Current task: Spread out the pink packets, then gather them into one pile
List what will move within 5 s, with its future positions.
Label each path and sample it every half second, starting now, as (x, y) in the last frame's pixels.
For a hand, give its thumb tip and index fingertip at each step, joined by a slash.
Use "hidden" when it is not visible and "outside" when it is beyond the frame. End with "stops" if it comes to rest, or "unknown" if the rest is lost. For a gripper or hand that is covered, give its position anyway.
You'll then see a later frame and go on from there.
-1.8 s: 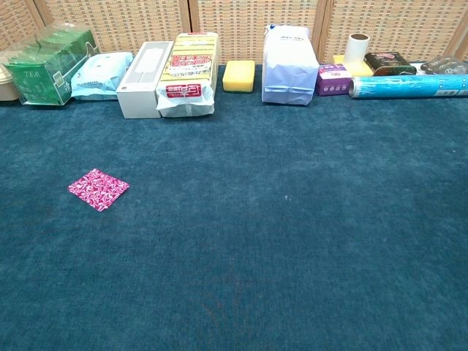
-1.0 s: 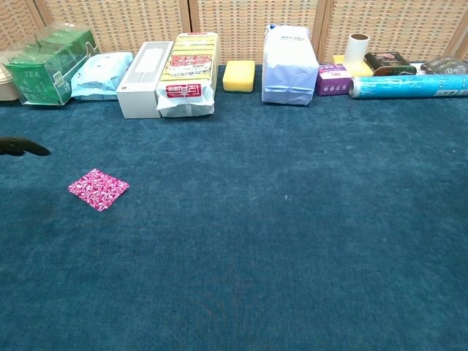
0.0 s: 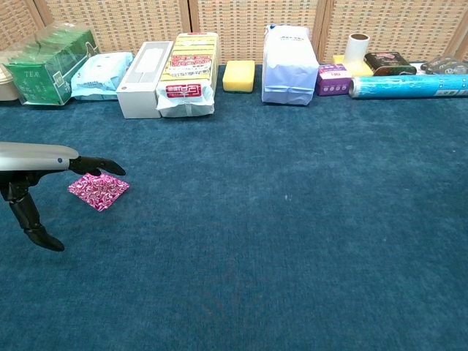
pink patterned packet: (99, 189) (99, 189) (94, 190) (71, 190) (34, 186) (17, 189) stops
pink patterned packet: hidden hidden hidden (87, 190) (71, 189) (72, 191) (72, 191) (73, 191) (77, 197) (84, 208) (90, 221)
silver and black robot hand: (63, 249)/(124, 173) (55, 257)/(117, 185) (44, 265)/(108, 193) (21, 266)/(85, 194) (0, 265)/(51, 194) (0, 247)/(39, 175) (27, 239)/(85, 168) (39, 252)/(100, 181) (42, 269)/(107, 196) (40, 288)/(114, 209) (35, 311)/(120, 226)

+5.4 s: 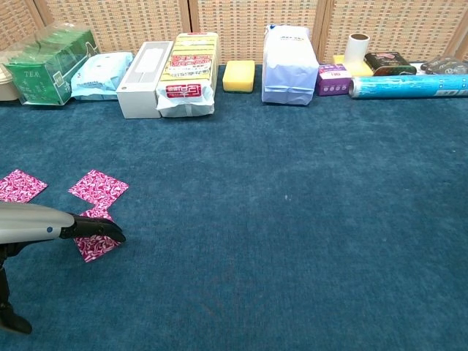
pink patterned packet: (95, 233) (103, 237) stops
pink patterned packet: (99, 189) (99, 189) (99, 189) (99, 189) (99, 189) (99, 189) (97, 189) (93, 185) (64, 178) (20, 181) (10, 185)
silver and black robot hand: (30, 331)/(124, 240) (29, 348)/(134, 253) (44, 276)/(127, 191) (67, 210)/(119, 149) (86, 192)/(117, 153) (89, 202)/(118, 166) (91, 204)/(115, 174) (88, 200)/(109, 175) (58, 194)/(80, 168) (13, 197)/(35, 169) (1, 202)/(23, 174)

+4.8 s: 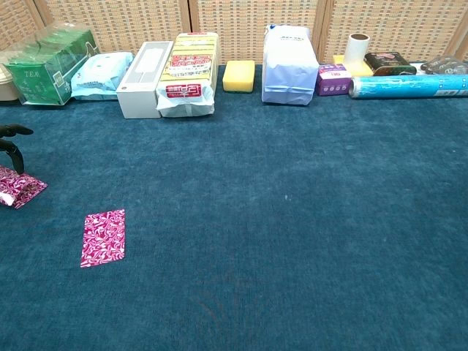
silver and black robot hand: (0, 201)/(20, 173) (1, 203)/(26, 176) (7, 199)/(30, 173) (3, 199)/(24, 173) (0, 200)/(21, 174) (2, 199)/(20, 174) (7, 199)/(25, 174) (7, 197)/(26, 171) (5, 197)/(29, 169) (19, 190)/(51, 154) (66, 234)/(115, 198)

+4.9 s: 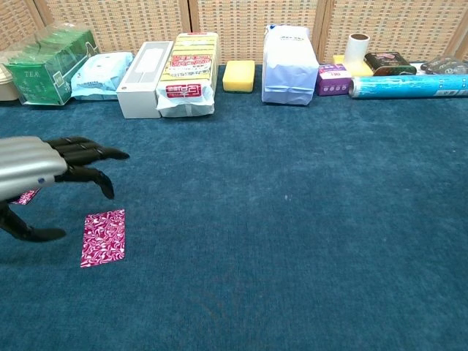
pink patterned packet: (104, 238) (104, 238) (104, 238) (104, 238) (104, 238) (106, 237) (104, 237) (101, 217) (78, 188) (26, 175) (2, 181)
silver and black robot hand: (64, 233)/(111, 197) (75, 234)/(129, 198) (76, 242)/(136, 207) (78, 247)/(140, 216) (83, 246)/(144, 220) (87, 246)/(143, 223) (86, 245)/(131, 226) (81, 226)/(120, 205) (60, 199)/(94, 174) (13, 187)/(39, 160) (0, 194)/(5, 170)

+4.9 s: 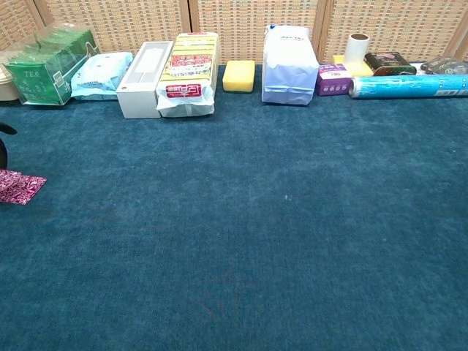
pink patterned packet: (0, 181) (9, 182) (14, 184) (12, 184) (12, 182) (13, 184) (12, 184) (12, 182) (13, 186) stops
silver and black robot hand: (0, 194)/(3, 170) (0, 195)/(15, 170) (0, 197)/(21, 171) (0, 197)/(20, 171) (0, 195)/(19, 170) (0, 196)/(20, 171) (0, 197)/(19, 171) (0, 195)/(18, 170) (0, 197)/(18, 170) (0, 197)/(21, 167) outside

